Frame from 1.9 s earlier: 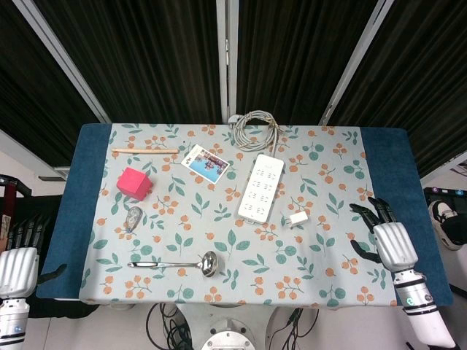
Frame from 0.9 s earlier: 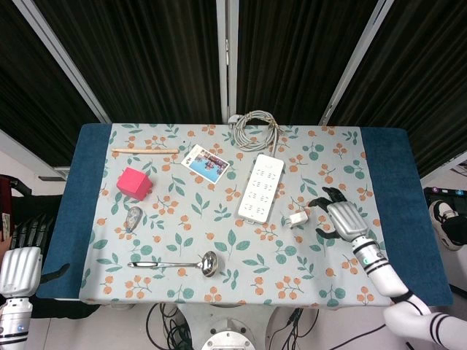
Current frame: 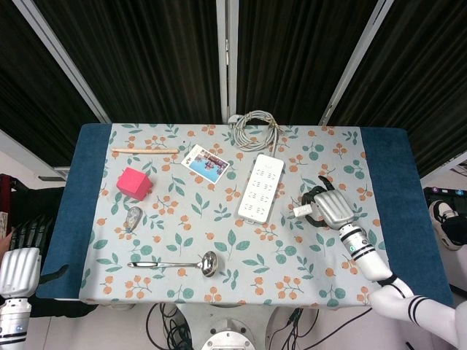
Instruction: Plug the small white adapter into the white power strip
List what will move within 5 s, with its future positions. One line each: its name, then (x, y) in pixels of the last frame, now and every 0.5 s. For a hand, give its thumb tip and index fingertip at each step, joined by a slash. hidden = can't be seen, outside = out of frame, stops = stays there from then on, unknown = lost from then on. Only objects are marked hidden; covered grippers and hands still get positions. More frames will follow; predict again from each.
small white adapter: (302, 211) (325, 200) (322, 199) stops
white power strip: (261, 189) (261, 189) (261, 189) (261, 189) (261, 189) (261, 189) (261, 189) (271, 190) (275, 191) stops
right robot hand: (306, 216)/(304, 203) (328, 205)/(322, 191) (323, 205)/(316, 191) (321, 205)/(311, 186) (320, 207)/(306, 178) (277, 217)/(261, 191) (236, 220)/(220, 197) (254, 222)/(237, 200) (283, 217)/(271, 189) (320, 203)/(317, 179) (323, 202)/(321, 190)
human hand on the left: (12, 231)/(9, 239) (4, 233)/(15, 237) (4, 231)/(14, 236) (8, 236)/(14, 241) (10, 246)/(13, 249) (6, 254)/(9, 255) outside outside (5, 254)/(9, 255) (10, 246)/(13, 249) (7, 232)/(18, 228)
human hand on the right: outside outside outside outside (3, 206)/(8, 210) (4, 192)/(26, 205) (7, 186)/(18, 204) (6, 186)/(17, 209) (5, 187)/(14, 211) (4, 186)/(12, 211) (18, 187)/(27, 213)

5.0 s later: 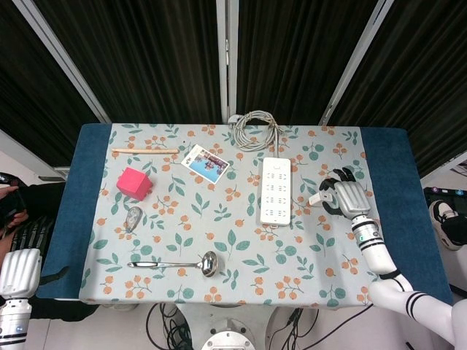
small white adapter: (320, 198) (320, 199) (311, 204) (300, 207) (290, 208) (290, 209) stops
right robot hand: (323, 202)/(321, 190) (323, 203)/(321, 190) (314, 208)/(311, 196) (303, 212)/(300, 199) (292, 214)/(288, 198) (290, 214)/(287, 198) (288, 215)/(285, 200) (287, 216)/(283, 200) (287, 216)/(283, 200) (287, 218)/(284, 196) (291, 217)/(285, 189)
human hand on the left: (7, 232)/(18, 228) (9, 232)/(17, 232) (6, 226)/(20, 229) (4, 222)/(22, 227) (5, 224)/(23, 227) (2, 229)/(24, 227) (5, 227)/(23, 228) (7, 228)/(24, 228) (4, 227)/(24, 228) (4, 230)/(24, 228) (2, 230)/(23, 228)
human hand on the right: (18, 187)/(27, 213) (30, 192)/(39, 215) (31, 193)/(40, 214) (31, 194)/(41, 213) (32, 194)/(41, 213) (34, 195)/(42, 215) stops

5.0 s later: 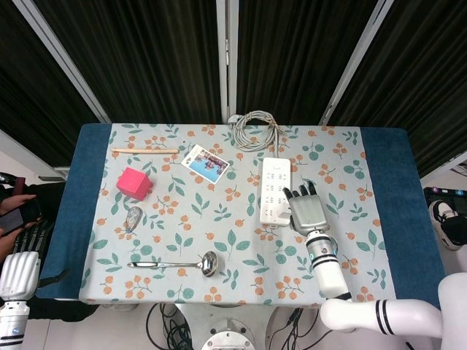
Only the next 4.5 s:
right robot hand: (291, 217)/(285, 189) (280, 209)/(275, 204) (278, 206)/(272, 207) (276, 204)/(269, 209) (273, 204)/(266, 209) (268, 205)/(262, 210) (269, 206)/(262, 211) (273, 203)/(266, 208) (289, 203)/(283, 208) (310, 205)/(304, 211)

